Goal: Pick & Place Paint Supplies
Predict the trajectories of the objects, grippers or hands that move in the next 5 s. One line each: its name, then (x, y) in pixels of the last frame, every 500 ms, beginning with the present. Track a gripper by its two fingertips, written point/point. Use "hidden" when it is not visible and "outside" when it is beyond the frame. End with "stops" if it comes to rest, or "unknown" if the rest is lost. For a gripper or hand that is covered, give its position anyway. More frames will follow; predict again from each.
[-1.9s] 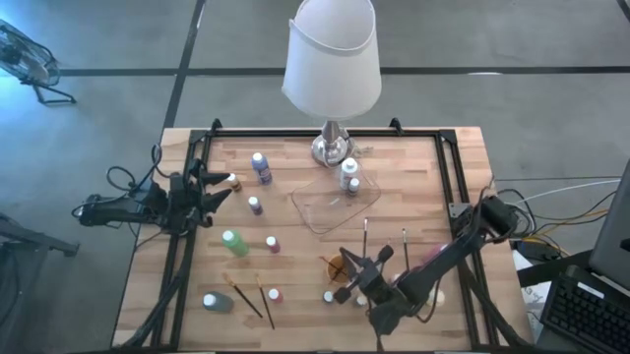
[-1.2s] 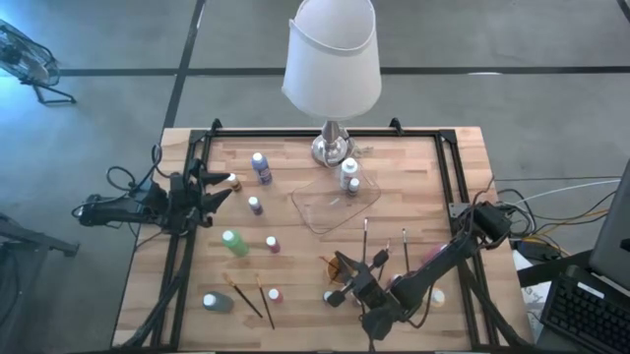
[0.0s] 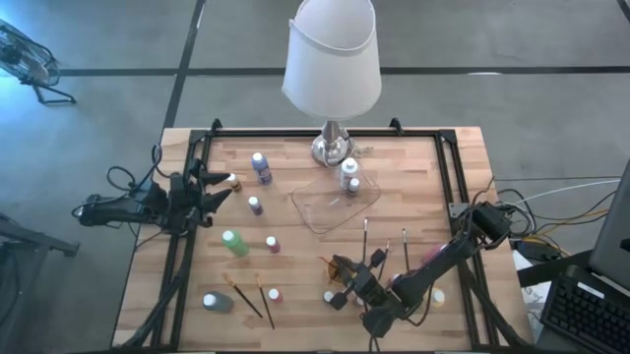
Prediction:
robot's right gripper: (334, 256)/(334, 256) (334, 255)/(335, 255) (334, 254)/(334, 254) (334, 254)/(334, 254) (332, 251)/(332, 251) (334, 258)/(334, 258) (334, 260)/(334, 259) (332, 262)/(338, 255) (346, 251)/(354, 238) (364, 223)/(373, 215) (375, 219)/(386, 213)

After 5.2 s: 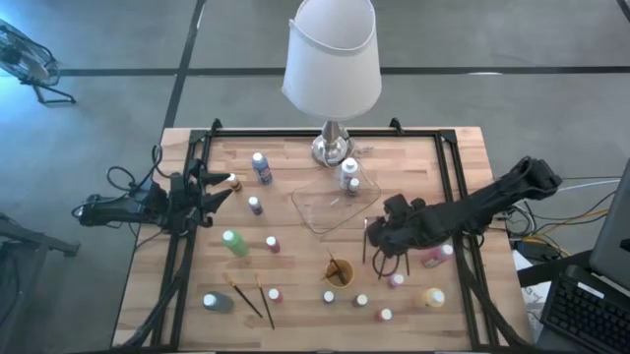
thin black paintbrush: (406, 252) (406, 252) (406, 252) (406, 252) (406, 252) (406, 252) (406, 252) (406, 252) (409, 252) (414, 253) (418, 254)
robot's right gripper: (376, 218)/(387, 212) (368, 222)/(381, 215) (362, 228)/(375, 221) (359, 225)/(370, 219) (357, 223)/(369, 217) (358, 224)/(368, 219) (360, 222)/(368, 219) (365, 220)/(367, 219) (366, 220)/(366, 220) stops

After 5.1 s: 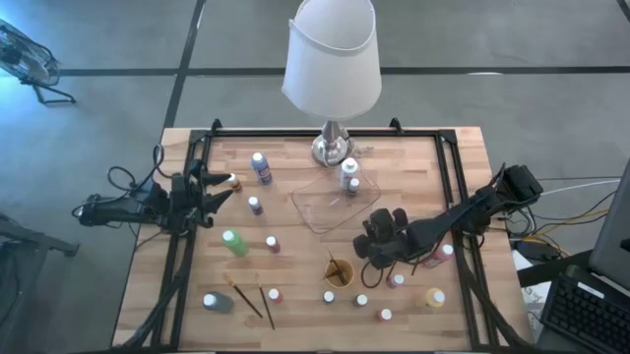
dark-tipped thin paintbrush: hidden hidden hidden (354, 244) (344, 248) (318, 244) (304, 234) (312, 235) (335, 254) (342, 272) (337, 272)
robot's right gripper: (363, 223)/(363, 223) (360, 222)/(360, 222) (352, 219)/(352, 219) (353, 225)/(353, 225) (339, 238)/(339, 238) (309, 229)/(309, 228) (285, 238)/(285, 238) (317, 226)/(317, 226) (349, 250)/(349, 250) (341, 268)/(341, 268) (331, 268)/(331, 267)

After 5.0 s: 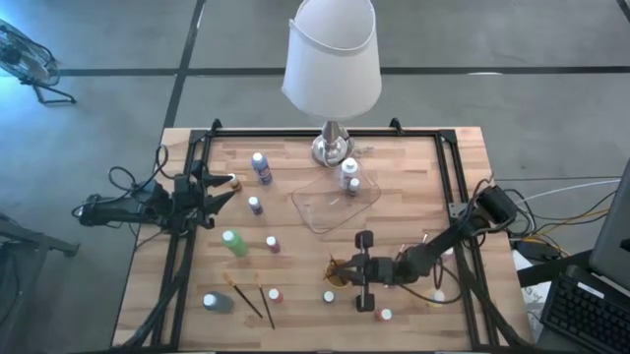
robot's right gripper: (331, 268)/(331, 267) (328, 266)/(329, 265) (326, 265)/(326, 265) (325, 263)/(325, 263) (322, 264)/(322, 263) (321, 264)/(321, 264) (320, 261)/(320, 261) (320, 263)/(321, 258) (325, 260)/(328, 246) (337, 246)/(341, 224) (348, 229)/(353, 209)

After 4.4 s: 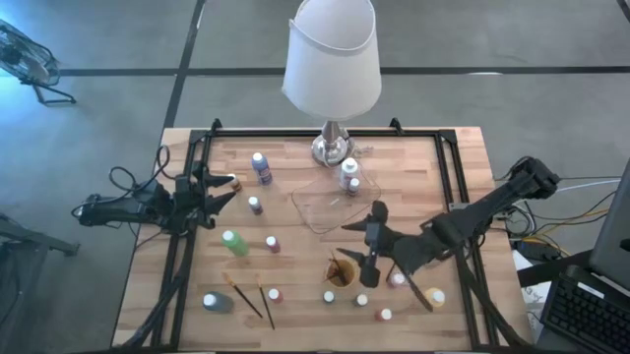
robot's left gripper: (235, 179)/(237, 193) (238, 182)/(241, 196) (239, 183)/(241, 197) (239, 183)/(241, 197) (239, 183)/(241, 197) (239, 183)/(241, 197) (239, 183)/(241, 197) (241, 187)/(242, 201) (241, 227)/(233, 241) (241, 215)/(234, 231) (256, 221)/(250, 237)
robot's right gripper: (337, 248)/(342, 228) (342, 234)/(346, 212) (388, 223)/(397, 212) (408, 242)/(416, 235) (424, 261)/(429, 258) (434, 269)/(435, 268) (442, 275)/(442, 275) (442, 273)/(442, 273) (444, 264)/(445, 264) (450, 254)/(453, 253) (447, 254)/(457, 249)

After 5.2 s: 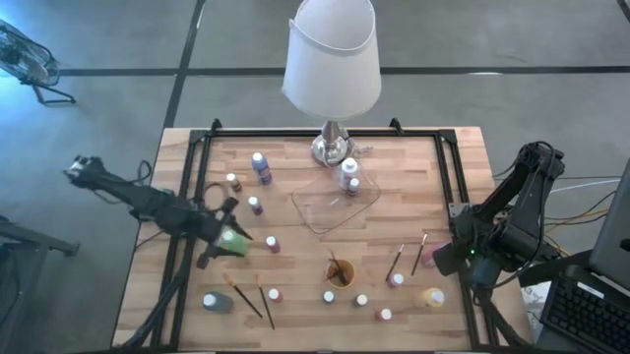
large pink paint bottle: (437, 256) (437, 256) (437, 256) (437, 256) (437, 256) (437, 256) (437, 256) (437, 256) (434, 252) (425, 239) (392, 205)
robot's left gripper: (250, 235)/(243, 252) (230, 228)/(225, 245) (226, 218)/(222, 234) (227, 218)/(223, 234) stops
robot's right gripper: (445, 254)/(458, 248) (444, 254)/(459, 247) (444, 253)/(459, 246) (440, 252)/(454, 246) (438, 253)/(453, 246) (439, 252)/(451, 247) (441, 254)/(449, 250) (443, 255)/(449, 252) (441, 249)/(447, 245) (435, 238)/(441, 234) (407, 204)/(412, 199)

